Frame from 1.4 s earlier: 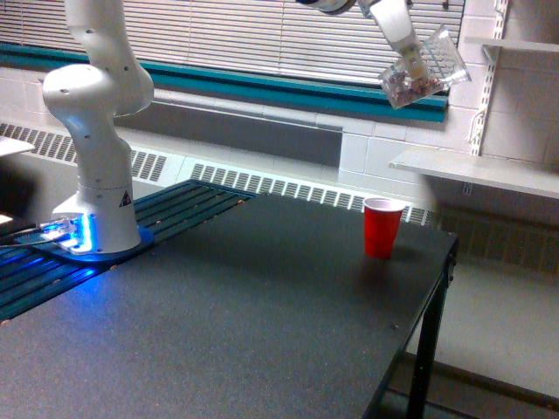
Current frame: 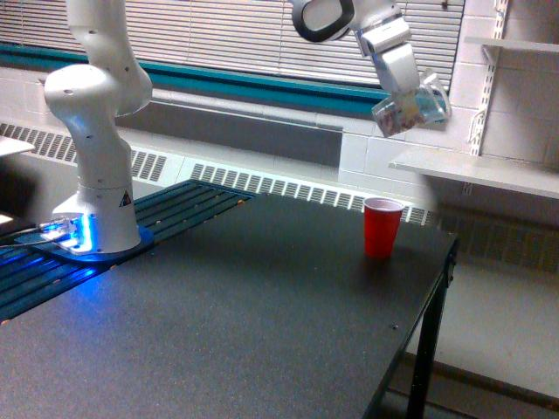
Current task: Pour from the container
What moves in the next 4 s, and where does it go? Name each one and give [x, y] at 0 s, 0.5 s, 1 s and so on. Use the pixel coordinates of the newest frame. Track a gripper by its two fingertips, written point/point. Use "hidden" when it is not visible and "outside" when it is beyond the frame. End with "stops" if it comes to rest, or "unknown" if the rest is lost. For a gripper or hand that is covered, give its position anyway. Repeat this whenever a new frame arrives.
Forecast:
clear plastic container: [411, 106] [394, 129] [376, 144] [362, 153] [354, 161] [356, 168] [358, 170] [356, 168] [354, 166]
gripper: [406, 113]/[405, 113] [392, 136]/[391, 135] [372, 149]/[370, 148] [359, 156]/[358, 155] [352, 163]/[351, 161] [354, 170]/[352, 168] [355, 173]/[354, 171] [354, 171]/[352, 169] [352, 168]/[350, 166]

